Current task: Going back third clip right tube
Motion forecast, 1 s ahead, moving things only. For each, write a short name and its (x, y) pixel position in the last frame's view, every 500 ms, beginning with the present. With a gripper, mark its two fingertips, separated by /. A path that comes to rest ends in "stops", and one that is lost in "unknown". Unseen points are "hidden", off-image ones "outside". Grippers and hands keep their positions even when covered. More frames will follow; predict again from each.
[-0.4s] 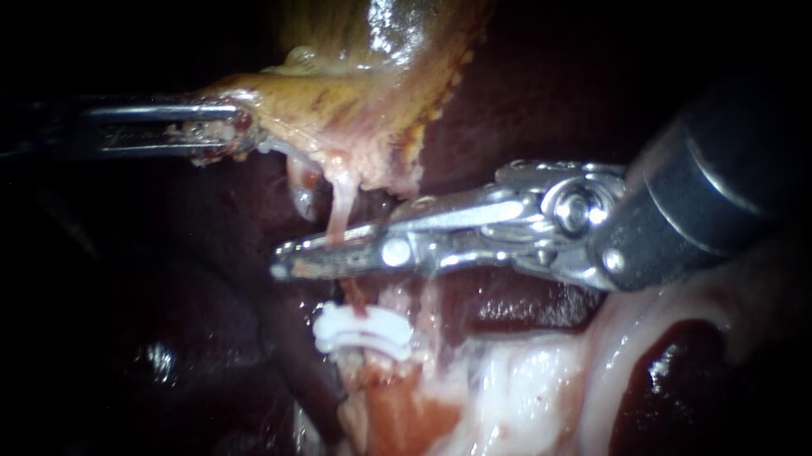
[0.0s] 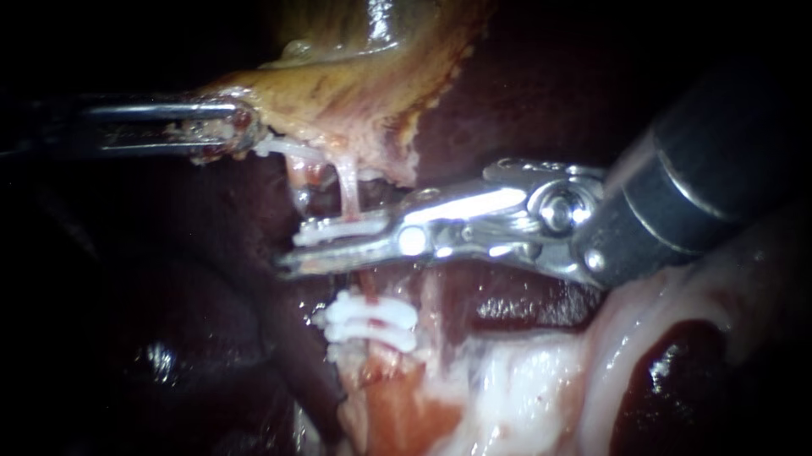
white surgical clip: (340, 231) (353, 209) (353, 209)
right gripper: (292, 238)/(279, 267) (311, 194)/(321, 242) (448, 220)/(445, 305)

